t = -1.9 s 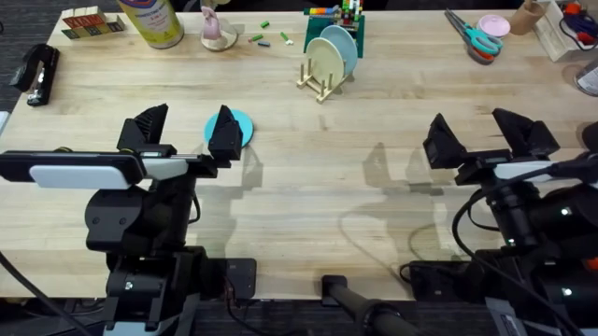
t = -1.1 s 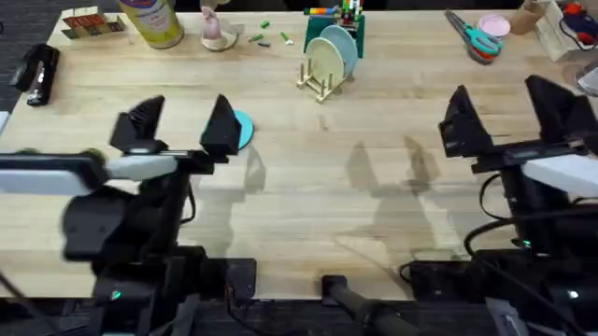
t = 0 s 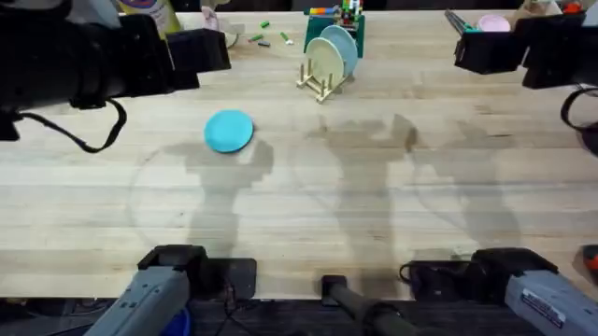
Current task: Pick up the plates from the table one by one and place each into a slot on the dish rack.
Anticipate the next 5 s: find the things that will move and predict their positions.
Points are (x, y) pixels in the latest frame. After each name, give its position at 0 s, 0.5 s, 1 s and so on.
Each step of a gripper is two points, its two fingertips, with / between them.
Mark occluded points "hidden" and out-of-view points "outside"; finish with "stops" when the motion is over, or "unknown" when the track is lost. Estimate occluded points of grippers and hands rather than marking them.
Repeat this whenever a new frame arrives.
robot's left gripper: (151, 64)/(212, 55) (184, 60)/(184, 60) (177, 73)/(177, 73) (187, 94)/(187, 93) (201, 110)/(201, 110) (209, 118)/(209, 118) (215, 127)/(215, 127) stops
robot's right gripper: (465, 45)/(527, 40) (464, 46)/(525, 41) (464, 46)/(525, 41) (459, 47)/(518, 43) (459, 47)/(517, 43) (459, 48)/(517, 43) (450, 54)/(505, 50) (449, 54)/(505, 50) (392, 61)/(443, 47) (319, 78)/(364, 79) (259, 93)/(300, 95)

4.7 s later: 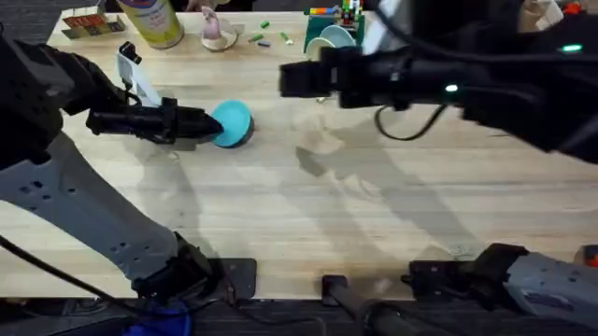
turquoise plate: (229, 123) (229, 123) (229, 123) (229, 123) (229, 123) (231, 119) (237, 109) (243, 98) (274, 73) (324, 37) (364, 3)
robot's left gripper: (219, 126)/(219, 126) (219, 126)/(219, 126) (219, 126)/(219, 126) (219, 126)/(219, 126) (219, 126)/(219, 126) (218, 125)/(218, 125) (218, 125)/(218, 125) (208, 112)/(208, 112) (212, 90)/(212, 90) (213, 96)/(227, 98) (199, 94)/(250, 102)
robot's right gripper: (287, 84)/(332, 85) (250, 104)/(287, 107) (235, 120)/(272, 124) (227, 116)/(263, 127) (221, 118)/(250, 129) (240, 127)/(241, 127) (241, 126)/(241, 126) (247, 100)/(247, 100) (284, 73)/(284, 73) (341, 31)/(341, 30) outside

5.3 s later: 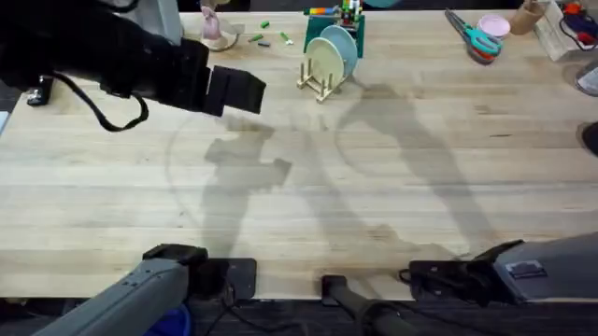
turquoise plate: (376, 0) (360, 0) (354, 1) (349, 12) (344, 25) (340, 35) (336, 45) (334, 49) stops
robot's right gripper: outside outside outside outside (355, 5)/(355, 5) (350, 18)/(350, 18) (342, 36)/(342, 36) (341, 36)/(341, 36) (338, 38)/(342, 35) (338, 40)/(342, 36) (348, 27)/(356, 18)

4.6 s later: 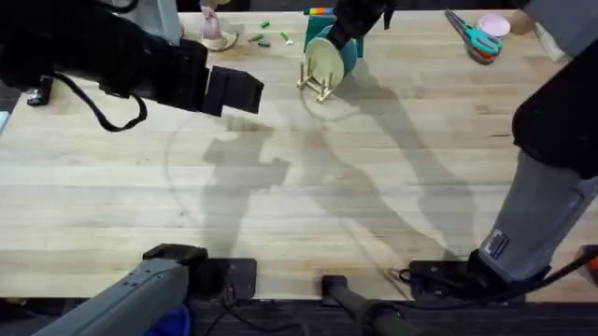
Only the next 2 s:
robot's left gripper: (195, 88)/(248, 99) (195, 93)/(248, 103) (193, 92)/(246, 103) (192, 94)/(245, 104) (192, 102)/(245, 113)
robot's right gripper: (339, 42)/(343, 38) (349, 22)/(362, 8) (356, 39)/(391, 5) (368, 53)/(404, 18) (391, 85)/(436, 52)

